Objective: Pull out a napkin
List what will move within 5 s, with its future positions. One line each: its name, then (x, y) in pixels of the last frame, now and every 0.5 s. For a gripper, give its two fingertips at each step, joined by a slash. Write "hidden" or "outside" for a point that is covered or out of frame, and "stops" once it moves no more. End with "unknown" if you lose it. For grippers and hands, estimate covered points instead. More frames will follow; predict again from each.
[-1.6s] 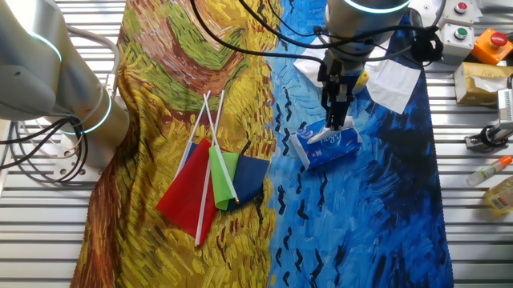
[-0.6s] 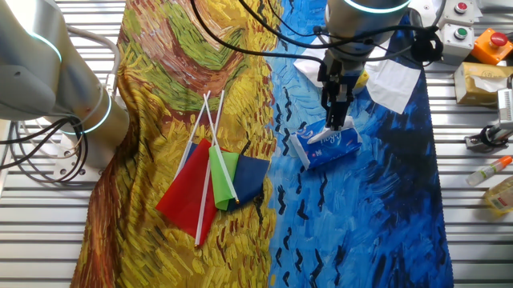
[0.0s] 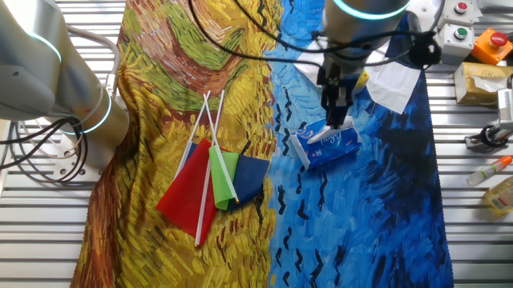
gripper: (326, 84)/(331, 125) (325, 96)/(328, 117) (326, 107)/(327, 108) (327, 107)/(327, 107) (327, 107)/(327, 107) (327, 107)/(327, 107) (326, 101)/(328, 113) stops

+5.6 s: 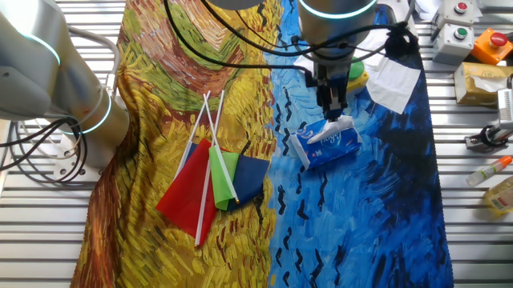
gripper: (326, 99)/(329, 115) (326, 99)/(329, 115) (326, 100)/(330, 115) (326, 99)/(331, 115) (326, 99)/(330, 115) (324, 102)/(329, 117) (324, 105)/(327, 121) (319, 110)/(322, 125) stops

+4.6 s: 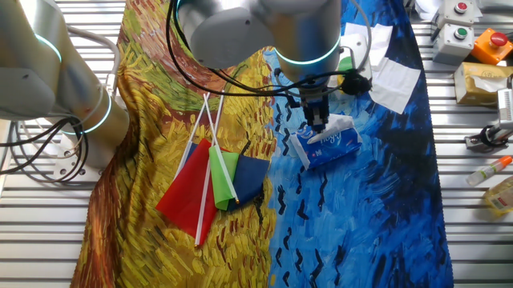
gripper: (317, 112)/(319, 127) (316, 111)/(318, 126) (316, 114)/(318, 129) (329, 118)/(331, 133) (328, 118)/(330, 133) (329, 122)/(330, 130) (329, 125)/(329, 127) (331, 125)/(331, 125) (333, 122)/(333, 122) (337, 121)/(337, 121) (342, 117)/(342, 117)

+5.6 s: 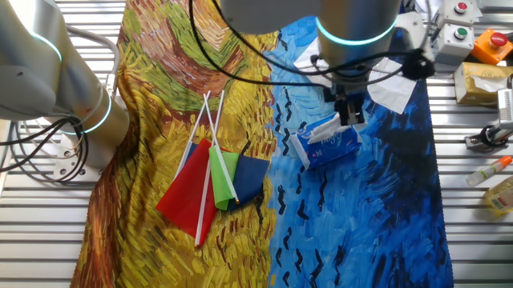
white napkin: (335, 127) (340, 124) (344, 120) (346, 116) (345, 109) (344, 105) (346, 102) (347, 96) (347, 90) stops
gripper: (345, 117)/(345, 117) (352, 109)/(352, 109) (354, 102)/(354, 102) (354, 98)/(354, 98) (354, 91)/(354, 91) (353, 87)/(353, 87) (354, 78)/(354, 78) (355, 67)/(355, 67) stops

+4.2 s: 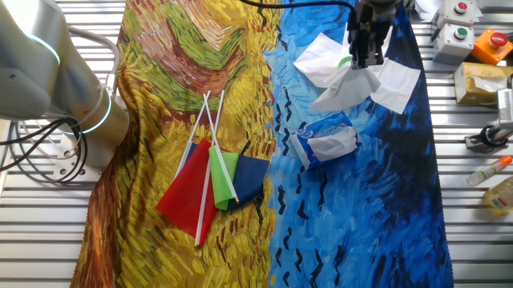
white napkin: (347, 89) (347, 88) (347, 88) (347, 88) (349, 89) (349, 89) (347, 90) (348, 90) (341, 85) (337, 73) (333, 64)
gripper: (355, 67)/(355, 67) (355, 67)/(355, 67) (355, 67)/(355, 67) (355, 67)/(355, 67) (355, 67)/(355, 67) (355, 67)/(355, 67) (354, 67)/(354, 67) (355, 67)/(355, 67) (345, 55)/(345, 55) (336, 40)/(336, 40) (338, 39)/(338, 39)

